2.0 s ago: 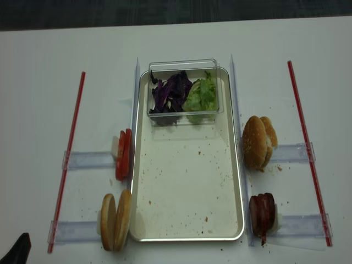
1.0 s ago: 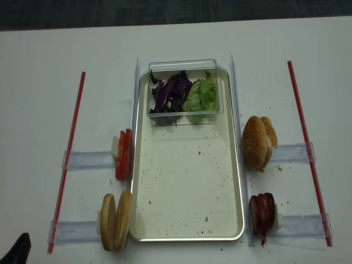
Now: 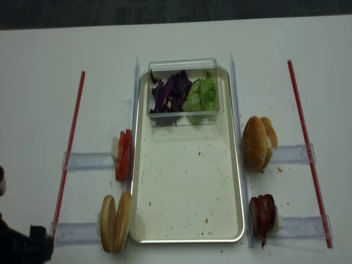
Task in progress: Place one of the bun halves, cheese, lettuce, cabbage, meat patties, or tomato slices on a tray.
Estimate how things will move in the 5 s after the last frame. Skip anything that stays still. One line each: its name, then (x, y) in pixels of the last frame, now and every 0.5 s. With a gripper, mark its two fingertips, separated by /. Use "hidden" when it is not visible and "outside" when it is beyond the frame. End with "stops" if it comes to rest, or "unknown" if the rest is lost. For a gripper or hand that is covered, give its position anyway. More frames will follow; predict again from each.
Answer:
plain flat bun half: (123, 221) (123, 221) (123, 221) (123, 221) (123, 221) (123, 221) (123, 221) (121, 222) (120, 218) (122, 205) (124, 191)
robot's left gripper: outside/(27, 239) outside/(33, 237) outside/(34, 227) (35, 200)/(72, 194) (95, 205)/(134, 204) (120, 204)/(158, 202) (115, 209)/(151, 209) (106, 215)/(137, 216) (113, 216)/(126, 217) (116, 216)/(119, 216) (125, 185)/(128, 185)

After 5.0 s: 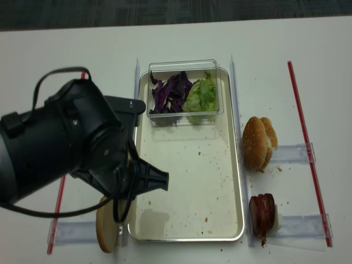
plain flat bun half: (124, 191) (126, 168) (129, 155) (149, 152) (191, 145) (194, 150) (192, 168) (194, 167) (192, 170) (191, 170) (190, 173)
robot's left gripper: (125, 185)/(128, 185) (126, 149)/(128, 149) (125, 145)/(128, 145) (160, 143)/(162, 143) (219, 125)/(222, 124) (213, 132)/(215, 131) (209, 156)/(211, 155) (190, 156)/(211, 151) (175, 163)/(208, 157) stops

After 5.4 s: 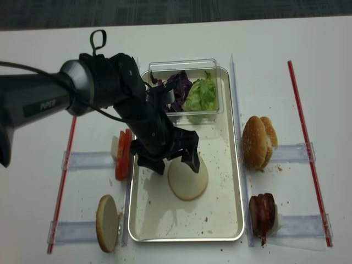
robot's left gripper: (175, 163)/(208, 157) (175, 160)/(208, 153) (182, 120)/(218, 111) (147, 129)/(185, 126) (95, 131)/(134, 139) (37, 122)/(76, 119) outside/(37, 115) outside/(29, 173) outside/(22, 229) outside/(9, 234) outside/(10, 232)

